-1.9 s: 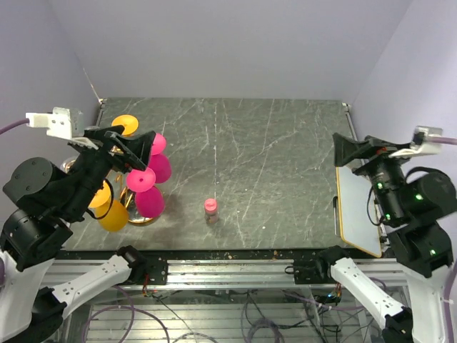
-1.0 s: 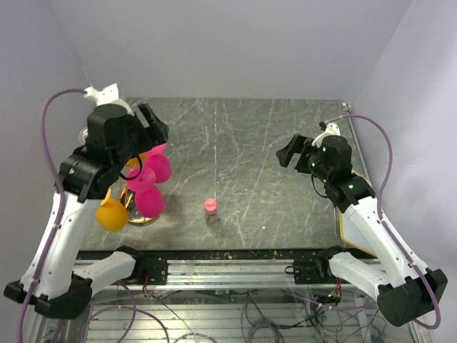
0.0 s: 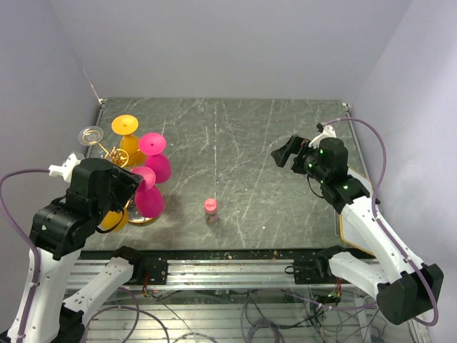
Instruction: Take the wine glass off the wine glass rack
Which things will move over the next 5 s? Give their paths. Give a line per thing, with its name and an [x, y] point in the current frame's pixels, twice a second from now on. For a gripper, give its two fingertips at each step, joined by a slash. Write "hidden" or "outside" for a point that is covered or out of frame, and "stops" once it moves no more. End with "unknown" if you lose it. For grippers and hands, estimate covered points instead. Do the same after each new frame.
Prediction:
pink plastic wine glass: [147, 196] [144, 199] [142, 200] [138, 203] [141, 201] [141, 198] [141, 195] [141, 194] [137, 200] [144, 214] [162, 212]
robot's left gripper: [130, 191]/[140, 176] [135, 184]/[137, 179] [135, 183]/[136, 180] [133, 182]/[134, 180] [139, 176]/[139, 176] [134, 173]/[134, 173] [128, 170]/[128, 170] [127, 169]/[127, 169] [119, 176]/[119, 176] [127, 193]/[127, 193] [150, 195]/[150, 195]

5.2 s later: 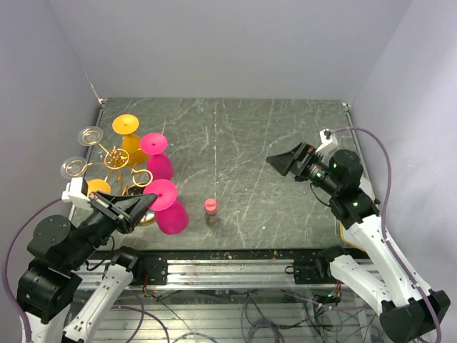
pink plastic wine glass: [169, 211] [181, 195] [188, 171] [193, 163] [200, 153] [238, 126] [264, 130] [275, 136] [285, 141] stops
robot's left gripper: [154, 193]/[154, 193] [160, 183]/[160, 183] [161, 163]/[161, 163] [158, 158]/[158, 158] [162, 152]/[156, 147] [169, 163]/[168, 154] [162, 162]/[167, 154] [157, 158]/[164, 152] [151, 153]/[165, 146] [155, 153]/[172, 145] [152, 159]/[169, 151]
robot's right gripper: [268, 158]/[282, 162] [238, 182]/[234, 183] [221, 176]/[211, 174] [210, 167]/[206, 167] [218, 156]/[217, 156] [245, 127]/[245, 127] [259, 125]/[260, 126] [276, 144]/[277, 145] [276, 143]/[277, 143] [277, 144]/[277, 144] [274, 148]/[278, 147]

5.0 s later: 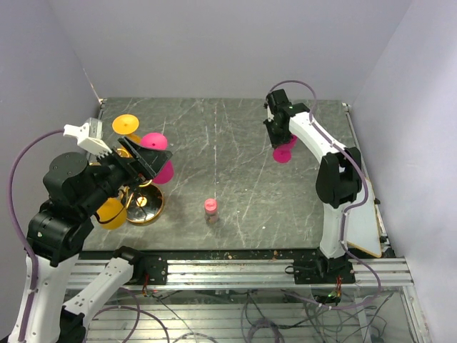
pink plastic wine glass: [159, 161] [159, 161] [159, 161] [159, 161] [158, 162] [156, 164] [151, 168] [147, 170] [144, 172] [152, 170] [170, 166]
robot's left gripper: [151, 159]/[169, 151] [143, 145]/[165, 134] [140, 156]/[158, 140] [145, 157]/[155, 142] [143, 158]/[149, 148] [143, 153]/[145, 150] [142, 152]/[143, 152] [141, 150]/[141, 150] [135, 150]/[135, 150] [138, 156]/[138, 156] [156, 151]/[156, 151]
robot's right gripper: [275, 148]/[278, 147] [267, 133]/[290, 128] [266, 124]/[291, 121] [265, 132]/[290, 128] [270, 129]/[295, 125] [271, 128]/[297, 124] [271, 128]/[297, 124] [271, 126]/[296, 122] [269, 127]/[295, 122] [267, 128]/[292, 123] [261, 131]/[285, 126]

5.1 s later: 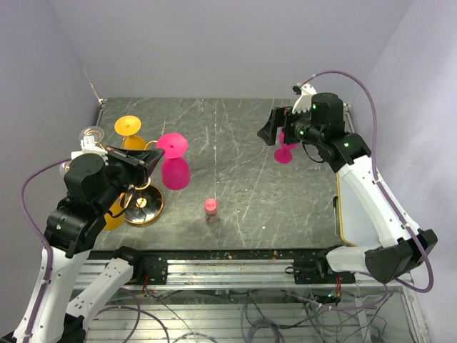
pink plastic wine glass: [175, 165] [192, 153] [207, 140] [217, 133] [248, 131] [272, 142] [286, 165] [292, 163] [289, 163] [286, 163] [284, 162]
robot's left gripper: [161, 150]/[161, 150] [178, 143]/[178, 143] [176, 134]/[176, 134] [174, 127]/[174, 127] [175, 149]/[172, 139] [135, 155]/[145, 145] [108, 160]/[124, 147] [101, 169]/[118, 154] [93, 184]/[108, 168] [87, 201]/[97, 182] [88, 206]/[94, 187]
robot's right gripper: [258, 133]/[281, 129] [238, 154]/[246, 151] [230, 160]/[220, 153] [233, 141]/[230, 141] [253, 126]/[253, 126] [272, 145]/[273, 145] [279, 162]/[279, 162] [284, 159]/[284, 159] [281, 159]/[282, 160] [276, 154]/[289, 161] [272, 141]/[296, 153]

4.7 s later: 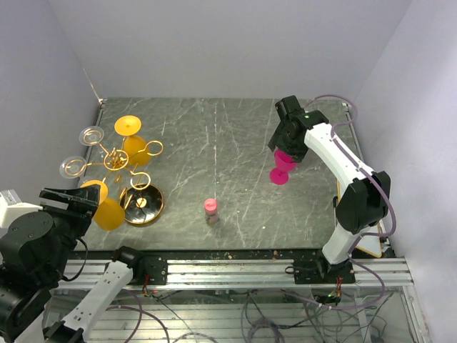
yellow plastic wine glass: [104, 208] [104, 208] [104, 208] [104, 208] [104, 208] [101, 210] [97, 212] [101, 213] [104, 212] [110, 211] [117, 208]
robot's left gripper: [87, 203]/[96, 184] [87, 207]/[93, 187] [86, 210]/[91, 186] [87, 215]/[91, 192] [94, 203]/[97, 187] [89, 203]/[90, 195] [87, 198]/[87, 195] [90, 197]/[90, 195] [91, 194]/[91, 193] [98, 197]/[98, 196] [104, 205]/[103, 195]
robot's right gripper: [274, 151]/[291, 160] [272, 138]/[297, 150] [276, 127]/[301, 140] [275, 128]/[301, 140] stops

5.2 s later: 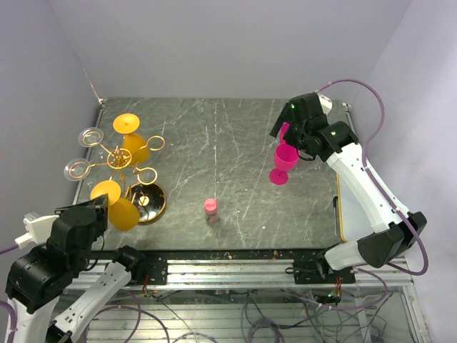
yellow plastic wine glass: [119, 208] [121, 211] [116, 212] [117, 212] [119, 206] [116, 203] [116, 203] [113, 204] [104, 206] [97, 209] [93, 210]
robot's left gripper: [105, 202]/[104, 196] [107, 202]/[106, 198] [106, 202]/[106, 200] [108, 196]/[108, 196] [107, 185]/[107, 185] [104, 182]/[104, 182] [107, 181]/[107, 181] [106, 181]/[106, 181] [97, 181]/[97, 181] [85, 192]/[85, 192] [66, 210]/[66, 210]
robot's right gripper: [275, 132]/[300, 144] [275, 132]/[300, 144] [275, 132]/[300, 145] [276, 132]/[301, 145] [276, 132]/[301, 145] [276, 132]/[301, 145] [276, 132]/[301, 145] [276, 132]/[301, 145] [276, 132]/[301, 145] [275, 133]/[300, 145] [267, 135]/[291, 138]

